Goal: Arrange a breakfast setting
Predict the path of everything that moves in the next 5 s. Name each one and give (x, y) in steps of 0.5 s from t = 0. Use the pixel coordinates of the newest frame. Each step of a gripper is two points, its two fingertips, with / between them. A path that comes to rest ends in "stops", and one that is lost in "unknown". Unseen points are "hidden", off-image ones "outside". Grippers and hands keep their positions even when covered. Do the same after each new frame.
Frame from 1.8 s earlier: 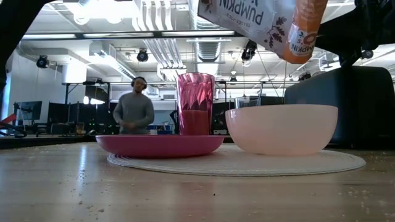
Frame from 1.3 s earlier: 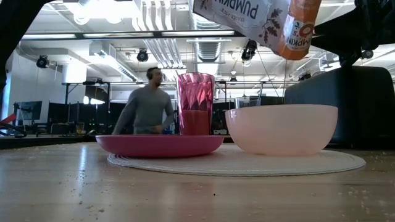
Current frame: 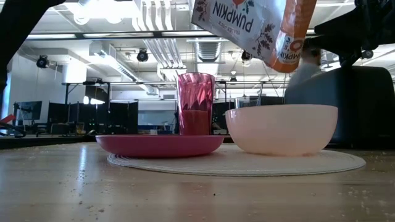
Pumpkin O's cereal box: (258, 15) (272, 12) (281, 17) (273, 16) (266, 14) (258, 12) (250, 15) (242, 18) (235, 22) (232, 22) (229, 23)

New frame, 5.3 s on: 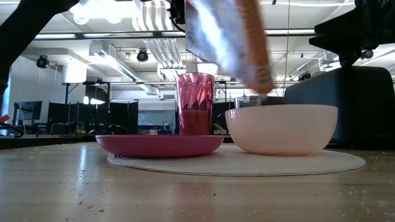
Pumpkin O's cereal box: (227, 23) (231, 20) (235, 17) (223, 15) (185, 12) (136, 28) (130, 46) (148, 18) (123, 18) (110, 28) (101, 35)

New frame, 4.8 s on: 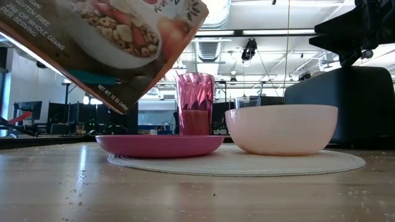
Pumpkin O's cereal box: (102, 34) (99, 35) (109, 49) (101, 71) (91, 86) (86, 89) (81, 91) (78, 92) (77, 92) (77, 91) (73, 89)
robot's left gripper: outside outside outside (97, 42)/(97, 42) (78, 78)/(78, 78) (66, 95)/(66, 95) (68, 97)/(69, 97) (61, 102)/(70, 104) (57, 103)/(69, 107) (59, 93)/(71, 97) (48, 99)/(60, 103)

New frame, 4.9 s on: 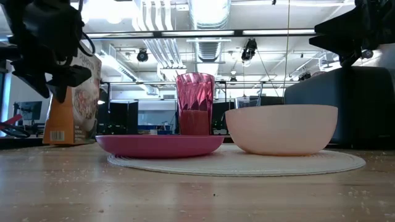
robot's left gripper: (50, 98)/(62, 102) (38, 103)/(48, 104) (88, 82)/(92, 76) (106, 48)/(109, 38) (123, 23)/(126, 10) (128, 19)/(132, 5) (135, 14)/(138, 3) (132, 15)/(135, 2) (142, 10)/outside (139, 14)/(145, 4) (139, 14)/(145, 4)
robot's right gripper: (318, 27)/(314, 38) (318, 28)/(314, 38) (318, 28)/(314, 38) (318, 28)/(314, 38) (318, 28)/(314, 38) (318, 27)/(314, 38) (318, 24)/(313, 34) (317, 24)/(313, 34) outside/(307, 2) (325, 49)/(334, 54) (323, 63)/(333, 64)

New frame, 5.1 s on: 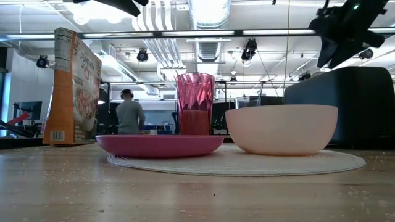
bagel half: (320, 89) (320, 89) (320, 89) (320, 89) (320, 89) (320, 89) (320, 89) (320, 89) (320, 89) (320, 86) (317, 70)
robot's left gripper: (138, 14)/(144, 4) (136, 15)/(141, 6) (134, 16)/(140, 7) (134, 16)/(139, 7) (134, 16)/(139, 8) (133, 17)/(138, 8) (132, 17)/(137, 10) (132, 19)/(136, 11) stops
robot's right gripper: (323, 65)/(333, 66) (326, 73)/(334, 72) (320, 72)/(328, 72) (319, 71)/(326, 71) (320, 71)/(327, 71) (323, 71)/(328, 71) (327, 64)/(332, 63) (327, 72)/(332, 71) (327, 78)/(332, 76) (329, 77)/(330, 77) (320, 61)/(321, 60)

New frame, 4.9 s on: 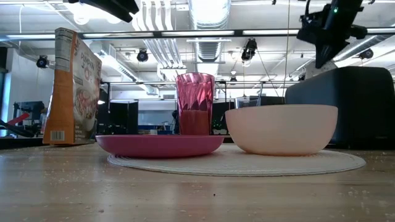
bagel half: (320, 75) (304, 50) (274, 47) (243, 44) (212, 68) (190, 85) (182, 124) (172, 139) stops
robot's left gripper: (131, 20)/(135, 13) (131, 20)/(135, 13) (131, 20)/(135, 13) (131, 20)/(135, 13) (131, 20)/(135, 13) (130, 20)/(135, 13) (130, 20)/(135, 13) (127, 19)/(130, 11) (126, 18)/(129, 10) (118, 11)/(120, 2) (116, 28)/(116, 24)
robot's right gripper: (323, 65)/(324, 65) (308, 37)/(310, 37) (288, 27)/(289, 28) (243, 28)/(244, 31) (209, 54)/(210, 56) (191, 65)/(192, 67) (191, 58)/(195, 67) (254, 23)/(256, 37) (347, 23)/(351, 46) outside outside

